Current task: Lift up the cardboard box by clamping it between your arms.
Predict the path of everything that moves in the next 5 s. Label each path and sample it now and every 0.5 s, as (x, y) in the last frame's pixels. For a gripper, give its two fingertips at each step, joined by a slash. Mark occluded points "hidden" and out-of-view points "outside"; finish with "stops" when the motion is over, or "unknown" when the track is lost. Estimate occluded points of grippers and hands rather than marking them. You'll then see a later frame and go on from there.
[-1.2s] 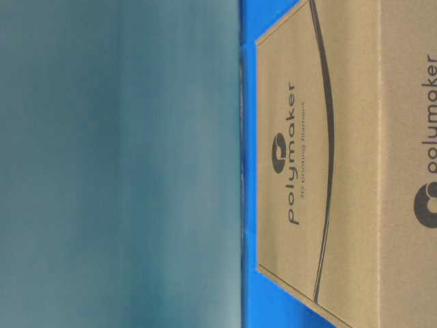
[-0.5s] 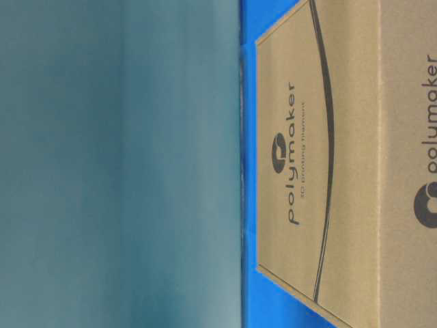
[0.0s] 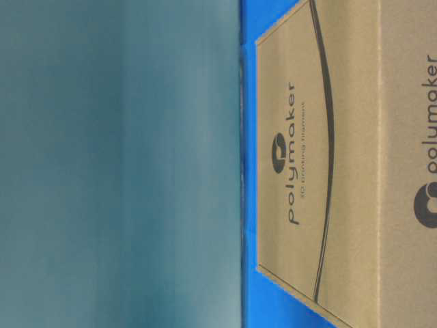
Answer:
brown cardboard box: (356, 162) (356, 162) (356, 162) (357, 163) (353, 163) (291, 161) (155, 161) (38, 160) (45, 157) (151, 151) (282, 152)
left gripper: outside outside (322, 318)/(345, 327) (323, 299)/(342, 315) (312, 292)/(329, 308) (250, 290)/(262, 309) (149, 294)/(154, 316) outside outside (136, 281)/(142, 307) (248, 285)/(263, 308)
right gripper: outside outside outside (324, 9)/(339, 0) (318, 13)/(333, 0) (261, 10)/(271, 0) (163, 8)/(167, 0) outside outside outside (241, 5)/(253, 0)

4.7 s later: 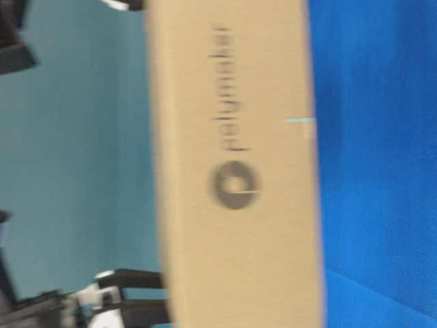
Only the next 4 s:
brown cardboard box: (237, 150) (303, 153) (352, 157) (355, 162) stops
left gripper: (201, 282)/(210, 307) (271, 286)/(289, 309) (322, 291)/(348, 313) (325, 298)/(352, 320) (321, 308)/(346, 326) (313, 324)/(338, 327) outside outside outside
right gripper: (194, 3)/(203, 0) (264, 6)/(277, 0) (315, 10)/(332, 0) (321, 13)/(338, 0) (324, 14)/(340, 0) outside outside outside outside

